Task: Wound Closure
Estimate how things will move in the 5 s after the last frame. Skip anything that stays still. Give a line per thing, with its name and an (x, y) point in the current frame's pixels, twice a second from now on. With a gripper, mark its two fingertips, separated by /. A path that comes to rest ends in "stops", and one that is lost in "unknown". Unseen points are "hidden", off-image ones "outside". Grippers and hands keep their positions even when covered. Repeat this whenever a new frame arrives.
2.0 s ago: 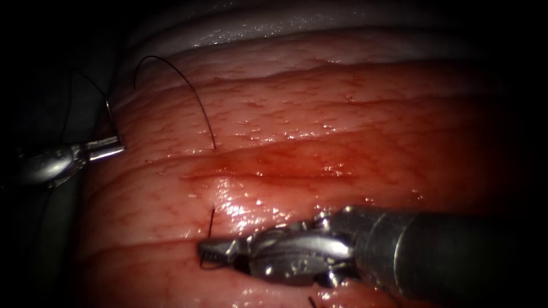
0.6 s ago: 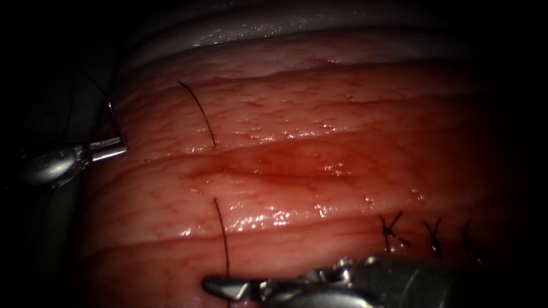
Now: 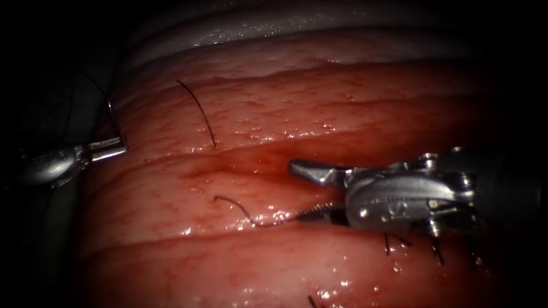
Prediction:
curved suture needle: (116, 123) (116, 123) (116, 123) (116, 123) (116, 124) (116, 124) (119, 120) (137, 102) (170, 79) (213, 54) (219, 63)
black suture thread: (261, 221) (319, 181) (325, 188) (325, 193) (325, 193) (325, 194) (325, 195) (325, 201) (325, 200) (325, 193) (325, 193)
left gripper: (123, 139)/(126, 150) (122, 139)/(125, 150) (123, 139)/(125, 150) (123, 140)/(127, 151) (123, 140)/(127, 151) (123, 140)/(127, 151) (127, 136)/(131, 146) (147, 116)/(151, 126) (183, 90)/(187, 99) (230, 59)/(233, 68) (226, 23)/(237, 64)
right gripper: (289, 165)/(296, 217) (292, 80)/(271, 130) (257, 60)/(240, 88) (203, 76)/(200, 87) (194, 79)/(192, 88) (185, 82)/(184, 90) (179, 87)/(179, 94) (189, 99)/(189, 108) (214, 88)/(214, 104) (249, 60)/(248, 89) (298, 58)/(302, 92)

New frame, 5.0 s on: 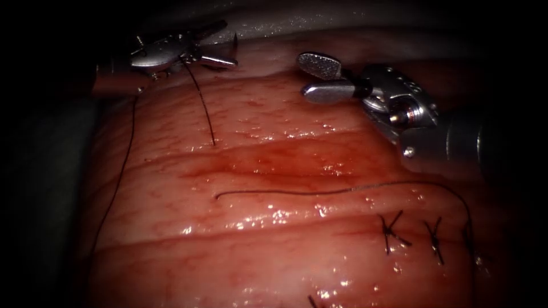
black suture thread: (325, 193) (325, 199) (325, 197) (325, 196) (325, 195) (297, 212) (268, 229) (236, 235) (228, 235) (218, 228) (216, 211)
left gripper: (226, 23)/(237, 64) (116, 17)/(137, 41) (126, 72)/(141, 127) (223, 117)/(235, 182) (319, 162)/(328, 237) (292, 190)/(296, 239) (264, 219)/(264, 241) (227, 230)/(226, 241) (220, 229)/(218, 241) (217, 221)/(215, 245) (228, 208)/(227, 257)
right gripper: (298, 58)/(302, 92) (299, 81)/(304, 117) (337, 80)/(340, 121) (366, 76)/(362, 115) (396, 72)/(384, 108) (363, 86)/(353, 128) (330, 101)/(323, 149) (262, 132)/(266, 183) (182, 163)/(198, 210) (148, 172)/(160, 202) (151, 157)/(151, 168)

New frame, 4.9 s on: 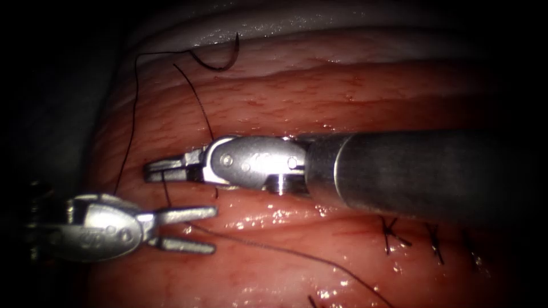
black suture thread: (210, 219) (234, 187) (232, 183) (218, 184) (168, 175) (158, 175) (152, 173) (160, 174) (178, 179) (197, 185) (200, 191)
left gripper: (217, 210)/(215, 250) (278, 205)/(279, 274) (347, 225)/(341, 259) (323, 240)/(324, 250) (201, 258)/(203, 267) (142, 247)/(145, 255) (116, 226)/(119, 235) (136, 192)/(138, 202) (173, 183)/(173, 192) (209, 192)/(209, 201) (218, 224)/(216, 233)
right gripper: (146, 167)/(146, 178) (166, 127)/(167, 136) (166, 121)/(167, 130) (170, 123)/(171, 131) (192, 120)/(191, 135) (223, 81)/(219, 124) (203, 93)/(200, 119) (169, 121)/(168, 128) (152, 118)/(153, 139) (138, 103)/(140, 146) (146, 102)/(145, 148)

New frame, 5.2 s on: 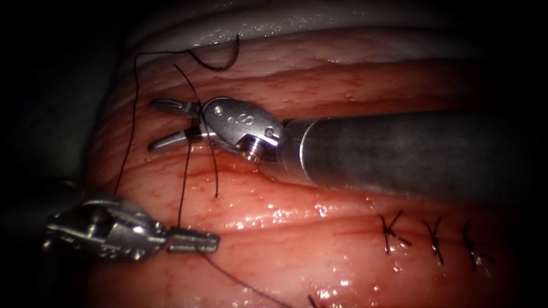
black suture thread: (199, 193) (202, 187) (195, 175) (191, 167) (203, 175) (214, 179) (225, 183) (232, 181) (238, 178) (240, 172) (240, 166)
left gripper: (218, 239)/(216, 248) (181, 179)/(180, 189) (171, 117)/(169, 128) (170, 93)/(169, 104) (163, 130)/(158, 139) (168, 144)/(167, 153) (174, 157)/(176, 167) (186, 157)/(189, 166) (199, 153)/(203, 162) (203, 144)/(207, 153) (204, 131)/(208, 141)
right gripper: (151, 104)/(149, 148) (158, 136)/(170, 176) (152, 169)/(166, 210) (153, 163)/(170, 204) (170, 131)/(179, 154) (170, 129)/(174, 151) (170, 128)/(168, 147) (177, 116)/(169, 136) (186, 101)/(171, 123) (189, 96)/(171, 115) (194, 90)/(175, 109)

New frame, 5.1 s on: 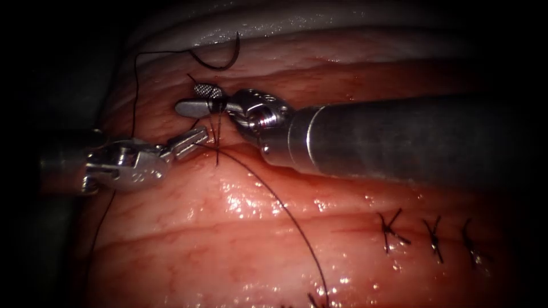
black suture thread: (240, 165) (239, 163) (237, 165) (239, 172) (241, 175) (241, 174) (241, 174) (241, 174) (240, 175) (238, 177) (228, 176)
left gripper: (205, 128)/(208, 139) (210, 125)/(213, 136) (207, 129)/(211, 138) (206, 141)/(209, 150) (208, 145)/(211, 156) (209, 143)/(213, 153) (210, 142)/(213, 151) (210, 142)/(213, 151) (206, 144)/(210, 154) (201, 148)/(203, 158) (179, 126)/(182, 137)
right gripper: (194, 88)/(176, 108) (197, 90)/(177, 110) (190, 88)/(177, 102) (196, 83)/(186, 92) (196, 84)/(168, 104) (193, 89)/(166, 109) (191, 93)/(164, 114) (194, 98)/(166, 119) (199, 97)/(179, 114) (203, 94)/(198, 102) (199, 122)/(196, 129)

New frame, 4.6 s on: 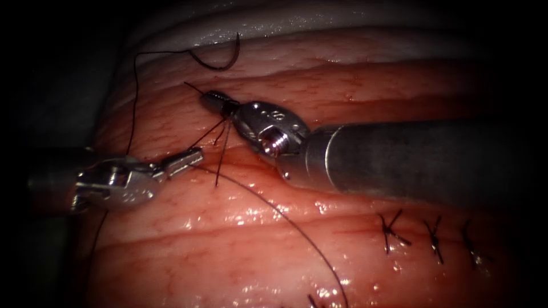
black suture thread: (238, 177) (226, 176) (218, 171) (204, 161) (198, 152) (205, 154) (214, 163) (224, 175) (221, 177) (226, 171) (224, 173)
left gripper: (200, 149)/(202, 159) (174, 121)/(176, 132) (165, 95)/(167, 106) (166, 64)/(169, 74) (175, 34)/(177, 43) (175, 33)/(177, 42) (171, 58)/(173, 68) (177, 109)/(179, 122) (178, 101)/(181, 113) (175, 66)/(178, 76) (179, 93)/(182, 106)
right gripper: (204, 93)/(201, 99) (198, 129)/(194, 136) (195, 144)/(191, 150) (193, 148)/(190, 154) (193, 165)/(189, 171) (192, 178)/(188, 185) (185, 175)/(182, 181) (165, 139)/(161, 146) (180, 168)/(176, 174) (194, 187)/(189, 195) (185, 145)/(181, 153)

